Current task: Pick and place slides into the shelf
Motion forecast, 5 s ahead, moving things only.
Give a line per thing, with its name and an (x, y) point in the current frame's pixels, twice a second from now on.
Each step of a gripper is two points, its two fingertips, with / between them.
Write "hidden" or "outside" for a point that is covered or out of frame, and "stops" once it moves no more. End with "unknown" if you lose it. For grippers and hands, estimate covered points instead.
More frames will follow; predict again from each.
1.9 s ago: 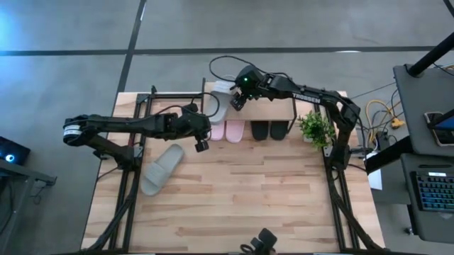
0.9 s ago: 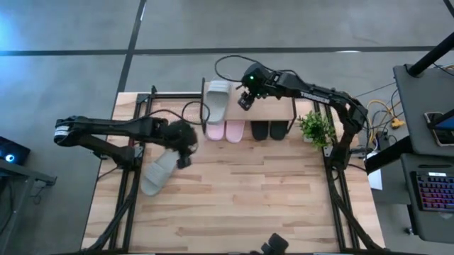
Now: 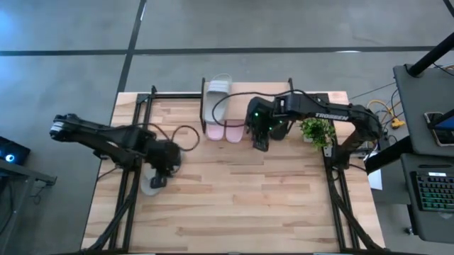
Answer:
grey slide sandal: (162, 170) (162, 170) (162, 170) (162, 170) (162, 170) (161, 170) (163, 170) (173, 174) (177, 177) (180, 181) (207, 198)
robot's left gripper: (174, 170)/(173, 176) (164, 171)/(164, 171) (162, 162)/(162, 162) (161, 163)/(160, 163) (184, 141)/(184, 141) (167, 147)/(167, 148) (171, 160)/(172, 160) (190, 179)/(191, 179) (180, 174)/(180, 174) (167, 162)/(167, 162) (207, 178)/(207, 178)
robot's right gripper: (252, 138)/(254, 129) (253, 143)/(255, 134) (252, 143)/(256, 134) (252, 142)/(256, 133) (246, 141)/(250, 132) (246, 146)/(248, 137) (247, 147)/(249, 138) (251, 148)/(253, 139) (247, 147)/(249, 137) stops

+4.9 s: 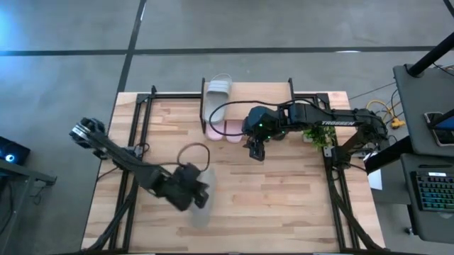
grey slide sandal: (204, 198) (219, 199) (226, 200) (226, 200) (226, 200) (227, 203) (227, 200) (250, 198) (262, 195) stops
robot's left gripper: (208, 186)/(208, 186) (196, 183)/(196, 183) (187, 189)/(188, 190) (165, 161)/(173, 168) (163, 159)/(170, 166) (162, 158)/(169, 166) (162, 158)/(169, 166) (165, 163)/(172, 170) (167, 166)/(173, 174) (169, 167)/(174, 176) (171, 167)/(176, 176)
robot's right gripper: (244, 146)/(245, 136) (251, 150)/(253, 140) (246, 174)/(246, 165) (226, 195)/(225, 183) (223, 209)/(223, 199) (232, 216)/(233, 208) (227, 202)/(228, 202) (239, 202)/(239, 202) (251, 193)/(251, 193) (252, 195)/(257, 194) (255, 203)/(259, 191)

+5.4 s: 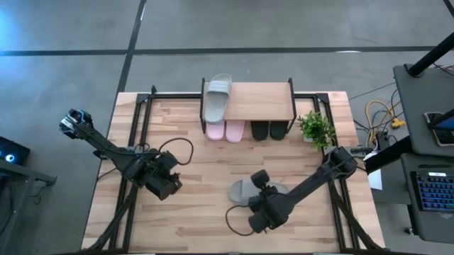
grey slide sandal: (258, 193) (253, 193) (247, 193) (242, 185) (242, 164) (244, 132) (237, 105) (236, 100) stops
robot's left gripper: (174, 166)/(180, 175) (174, 166)/(181, 174) (174, 167)/(181, 174) (174, 168)/(180, 176) (174, 168)/(180, 176) (176, 169)/(182, 177) (177, 170)/(183, 177) (177, 170)/(183, 178) (177, 170)/(183, 178) (178, 170)/(184, 178) (184, 174)/(190, 182)
robot's right gripper: (265, 187)/(260, 178) (251, 195)/(246, 187) (244, 191)/(243, 188) (243, 184)/(243, 184) (249, 166)/(249, 166) (246, 128)/(246, 128) (238, 95)/(238, 95) (243, 87)/(243, 87) (242, 92)/(242, 90) (243, 96)/(249, 89) (242, 98)/(248, 91)

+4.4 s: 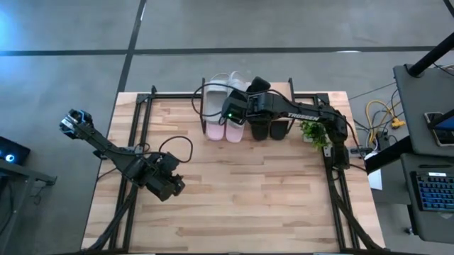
robot's left gripper: (177, 170)/(183, 178) (183, 174)/(188, 181) (192, 180)/(197, 186) (198, 183)/(202, 189) (199, 184)/(203, 189) (205, 174)/(205, 186) (186, 163)/(183, 177) (163, 142)/(160, 156) (154, 133)/(151, 146) (148, 127)/(145, 140) (147, 125)/(144, 138)
robot's right gripper: (243, 97)/(248, 89) (243, 98)/(248, 91) (246, 102)/(250, 94) (249, 104)/(254, 96) (243, 106)/(246, 97) (247, 105)/(251, 96) (244, 108)/(247, 99) (241, 96)/(246, 89) (245, 91)/(246, 88) (248, 85)/(248, 85) (239, 84)/(239, 84)

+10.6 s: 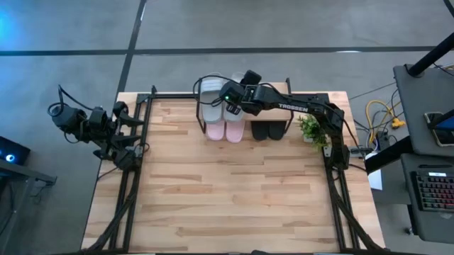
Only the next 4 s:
robot's right gripper: (237, 90)/(241, 84) (237, 91)/(241, 85) (239, 97)/(244, 91) (258, 91)/(259, 91) (251, 97)/(251, 97) (245, 95)/(245, 95) (252, 100)/(252, 100) (247, 123)/(247, 123) (234, 177)/(234, 177)

